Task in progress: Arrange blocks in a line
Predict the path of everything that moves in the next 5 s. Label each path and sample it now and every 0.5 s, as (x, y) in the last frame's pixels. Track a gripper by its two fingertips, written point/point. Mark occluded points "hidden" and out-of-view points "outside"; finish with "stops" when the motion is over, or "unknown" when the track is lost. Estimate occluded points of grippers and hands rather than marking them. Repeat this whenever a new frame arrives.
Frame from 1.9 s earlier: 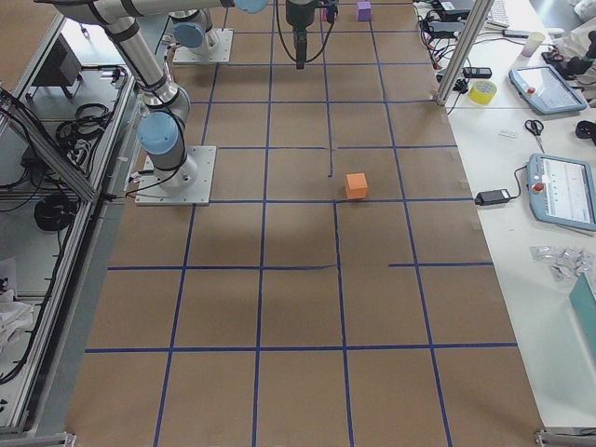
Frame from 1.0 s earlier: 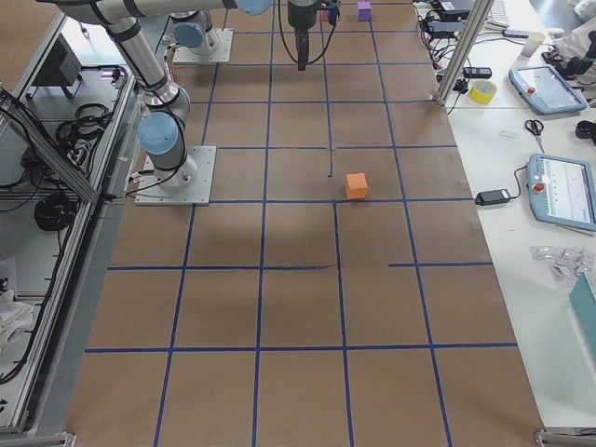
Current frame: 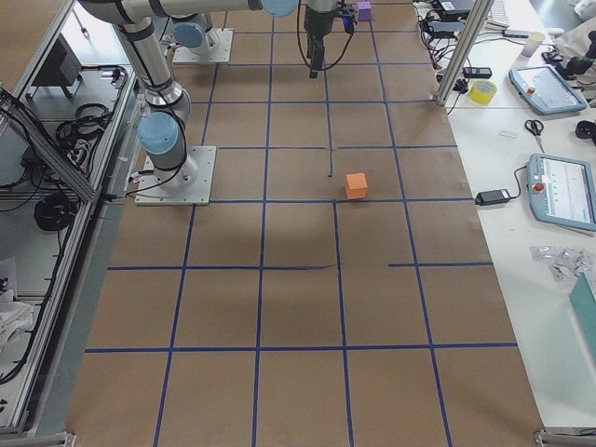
orange block: (356, 186) (356, 186) (356, 186) (356, 186) (356, 186) (356, 186) (357, 183) (359, 179) (360, 159) (360, 135) (360, 111)
robot's right gripper: (311, 59)/(313, 77) (309, 62)/(312, 81) (317, 72)/(321, 90) (342, 104)/(349, 123) (355, 139)/(364, 159) (360, 161)/(368, 181) (358, 174)/(366, 195) (359, 180)/(363, 195) (362, 158)/(366, 170) (361, 115)/(363, 126) (362, 93)/(365, 103)

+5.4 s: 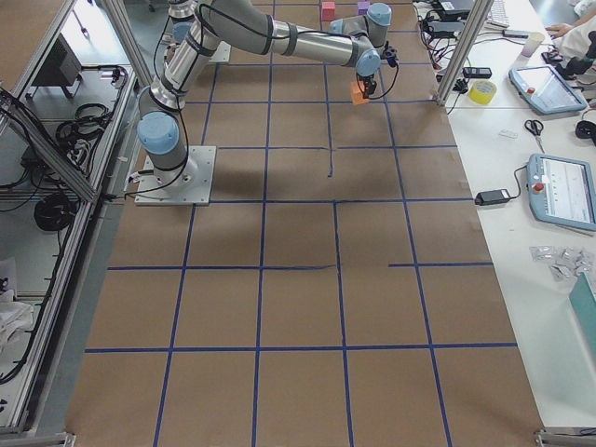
robot's left gripper: outside outside outside outside outside outside outside/(325, 4) (340, 30)/(344, 42) (352, 57)/(356, 69) (353, 69)/(355, 83) (355, 76)/(358, 89)
robot's right gripper: (360, 88)/(365, 97) (356, 88)/(360, 97) (353, 86)/(356, 95) (353, 85)/(356, 94) (353, 72)/(356, 86) (359, 54)/(361, 71) (351, 52)/(356, 70) (332, 63)/(338, 83) (327, 66)/(332, 85) (326, 62)/(331, 80) (319, 60)/(320, 79)

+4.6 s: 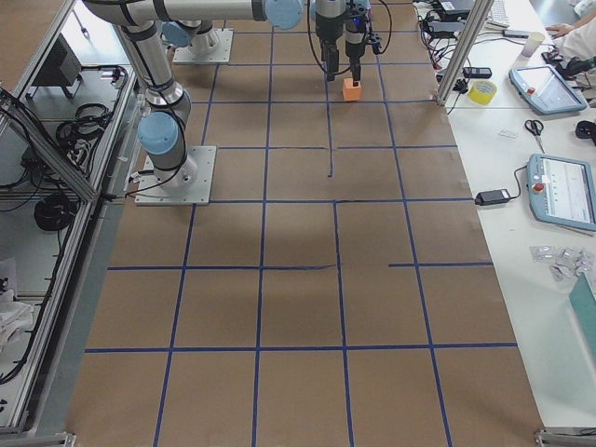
orange block: (352, 89) (352, 89) (352, 89) (352, 89) (354, 77) (356, 64) (352, 37) (349, 22) (346, 14) stops
robot's left gripper: (353, 70)/(355, 84) (354, 76)/(358, 90) (352, 80)/(355, 94) (351, 82)/(354, 94) (351, 81)/(353, 89) (354, 53)/(356, 61) (348, 21)/(350, 29) (348, 2)/(350, 9) (346, 0)/(348, 6) (343, 3)/(345, 9) (345, 6)/(345, 11)
robot's right gripper: (326, 61)/(331, 80) (318, 60)/(319, 79) stops

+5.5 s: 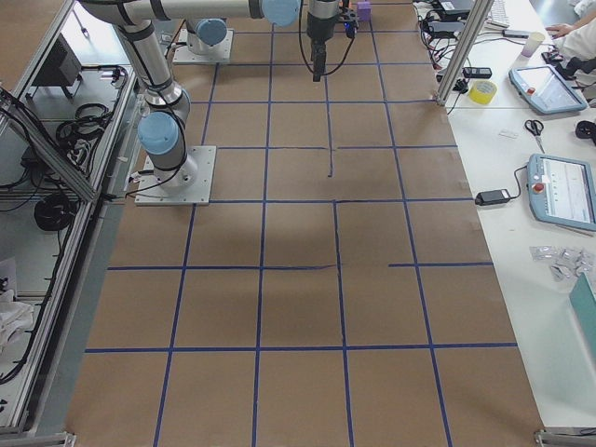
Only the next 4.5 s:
robot's left gripper: (343, 10)/(343, 15) (343, 10)/(343, 16) (342, 10)/(343, 16) (342, 11)/(343, 16) (342, 9)/(343, 15) (344, 2)/(345, 12) outside outside outside outside/(328, 1)

